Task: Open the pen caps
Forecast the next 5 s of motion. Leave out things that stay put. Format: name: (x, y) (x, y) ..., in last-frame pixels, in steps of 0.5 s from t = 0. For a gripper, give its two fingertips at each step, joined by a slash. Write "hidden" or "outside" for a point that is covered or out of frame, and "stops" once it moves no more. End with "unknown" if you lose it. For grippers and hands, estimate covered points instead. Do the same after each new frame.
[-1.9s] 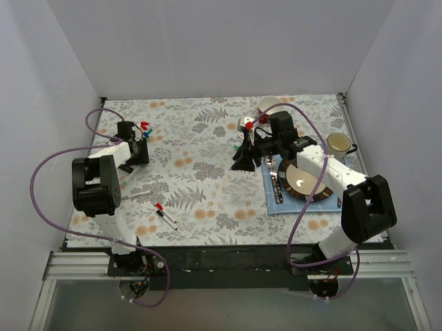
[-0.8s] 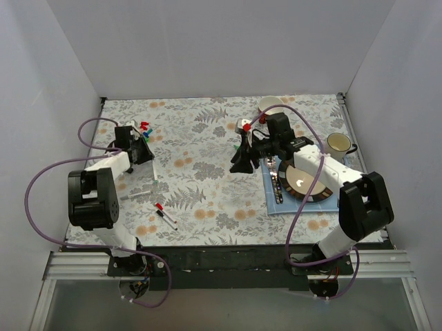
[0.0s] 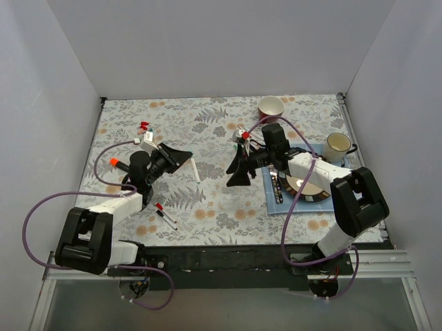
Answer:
white pen with teal tip: (195, 171) (210, 170) (223, 170) (228, 171) (230, 171) (231, 171) (229, 172) (228, 172) (230, 169) (237, 161) (249, 148)
teal pen cap: (192, 158) (206, 157) (219, 157) (225, 159) (228, 159) (225, 155) (204, 137) (166, 125) (144, 136) (136, 131) (128, 117)
robot's left gripper: (189, 153)/(191, 152) (210, 155)/(211, 154) (218, 157)/(219, 156) (224, 158)/(225, 157) (226, 156)/(232, 155) (229, 157)/(231, 157) (221, 152)/(223, 152) (170, 117)/(171, 116) (142, 140)/(144, 138) (136, 144)/(141, 136) (129, 135)/(138, 124)
robot's right gripper: (226, 184)/(226, 173) (224, 183)/(223, 172) (223, 185)/(223, 174) (222, 177)/(222, 175) (223, 178)/(223, 177) (223, 180)/(223, 180) (219, 175)/(219, 174) (221, 181)/(221, 180) (223, 173)/(223, 172) (228, 169)/(229, 168) (240, 149)/(241, 148)

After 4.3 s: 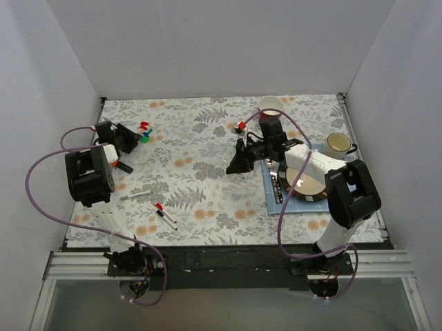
white pen with teal tip: (233, 166) (244, 153) (250, 147) stops
teal pen cap: (139, 137) (132, 123) (126, 110) (126, 102) stops
robot's left gripper: (137, 142)/(141, 136) (133, 140)/(140, 131) (125, 143)/(139, 129) (127, 158)/(141, 142) (121, 161)/(136, 144) (119, 161)/(134, 144) (118, 170)/(132, 152) (112, 169)/(122, 154) (112, 172)/(120, 160) (109, 166)/(115, 158) (115, 164)/(118, 159)
robot's right gripper: (226, 171)/(226, 170) (236, 158)/(237, 157) (246, 150)/(247, 149) (243, 151)/(249, 144) (241, 147)/(248, 135) (237, 155)/(242, 143) (234, 155)/(240, 143) (233, 155)/(238, 143) stops

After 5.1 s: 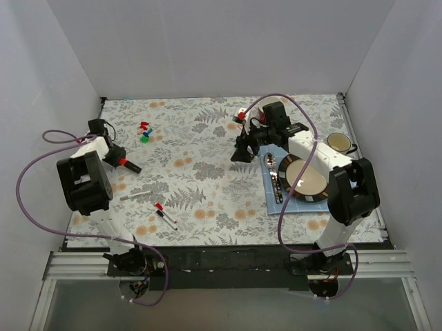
black and orange highlighter: (130, 165) (183, 169) (212, 169) (218, 168) (224, 169) (228, 168) (228, 168) (227, 168) (227, 168) (219, 162) (225, 173)
orange highlighter cap: (122, 161) (179, 160) (208, 159) (213, 160) (218, 161) (221, 159) (220, 160) (220, 160) (219, 159) (212, 152) (180, 113)
robot's left gripper: (121, 163)/(124, 159) (181, 155)/(184, 153) (206, 155)/(210, 153) (211, 156)/(214, 153) (210, 158)/(219, 153) (210, 159)/(221, 160) (222, 163)/(227, 167) (225, 161)/(227, 164) (224, 159)/(225, 161) (215, 151)/(216, 153) (185, 110)/(187, 112)
robot's right gripper: (230, 159)/(234, 147) (224, 172)/(226, 159) (213, 179)/(218, 169) (214, 174)/(219, 169) (218, 172)/(218, 171) (223, 173)/(223, 172) (223, 173)/(223, 172) (222, 174)/(222, 173) (222, 175)/(222, 174) (215, 168)/(214, 166) (219, 177)/(219, 176)

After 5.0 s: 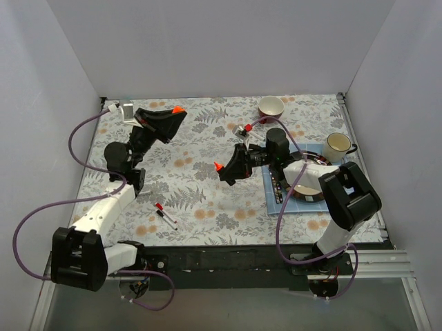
black and orange highlighter: (225, 174) (232, 160) (242, 157) (245, 161) stops
orange highlighter cap: (178, 110) (162, 116) hidden (137, 148) (139, 143) stops
white pen with grey tip: (136, 195) (136, 195) (136, 195) (136, 195) (136, 195) (136, 195) (136, 195) (136, 195) (137, 194) (137, 194) (154, 174)
robot's left gripper: (183, 109)/(185, 111) (150, 133)/(152, 130) (138, 151)/(139, 148) (136, 148)/(138, 144) (133, 146)/(139, 135) (124, 152)/(137, 136) (137, 189)/(139, 185) (139, 195)/(141, 189) (138, 198)/(141, 190) (139, 196)/(140, 193) (151, 176)/(152, 173)
robot's right gripper: (219, 177)/(219, 177) (230, 156)/(231, 155) (241, 164)/(243, 162) (240, 155)/(248, 146) (236, 157)/(242, 147) (214, 186)/(214, 173) (213, 190)/(213, 177) stops

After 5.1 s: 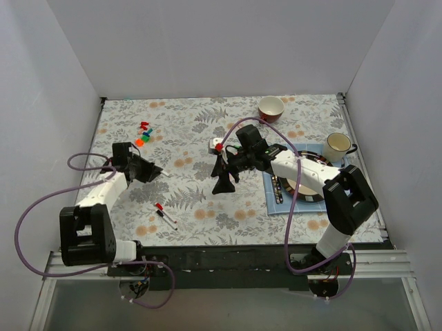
white pen with grey tip: (158, 170) (193, 170) (206, 166) (208, 165) (210, 165) (211, 167) (211, 169) (211, 170) (209, 175) (222, 158) (236, 155)
grey pen cap: hidden (186, 159) (201, 155) (203, 155) (204, 154) (205, 155) (206, 156) (204, 157) (165, 96) (146, 127) (144, 129)
robot's left gripper: (160, 172)/(161, 169) (194, 171)/(195, 170) (211, 172)/(212, 171) (212, 172)/(213, 171) (201, 163)/(210, 162) (201, 151)/(209, 151) (206, 151)/(210, 151) (207, 152)/(209, 152) (164, 92)/(165, 92) (141, 138)/(142, 135) (140, 154)/(143, 149)
robot's right gripper: (211, 192)/(211, 177) (211, 189)/(213, 178) (208, 187)/(210, 180) (210, 184)/(210, 184) (212, 184)/(211, 183) (212, 185)/(212, 185) (212, 186)/(212, 185) (212, 186)/(212, 186) (210, 189)/(210, 188) (226, 169)/(227, 168) (232, 166)/(232, 165)

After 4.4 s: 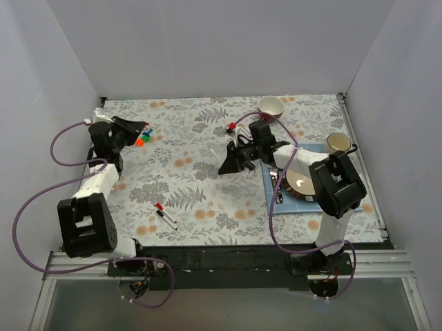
white pen with grey tip: (218, 159) (232, 156) (246, 152) (258, 150) (258, 150) hidden hidden hidden hidden hidden hidden
grey pen cap: (147, 126) (145, 128) (142, 130) stops
white pen with red cap: (166, 213) (166, 213) (166, 213) (166, 213) (166, 213) (166, 213) (166, 213) (166, 213) (166, 213) (171, 207) (193, 184)
robot's left gripper: (143, 124)/(145, 122) (142, 154)/(143, 151) (134, 152)/(141, 140) (133, 154)/(142, 137) (142, 166)/(152, 150) (151, 178)/(162, 163) (154, 194)/(158, 190) (153, 204)/(160, 197) (157, 207)/(162, 201) (160, 204)/(162, 201) (188, 170)/(190, 168)
robot's right gripper: (218, 172)/(219, 171) (231, 168)/(232, 167) (238, 161)/(239, 161) (251, 160)/(254, 158) (251, 159)/(256, 154) (240, 159)/(243, 153) (230, 166)/(232, 160) (230, 166)/(231, 160) (230, 166)/(231, 160) (229, 167)/(231, 160) (221, 183)/(222, 171)

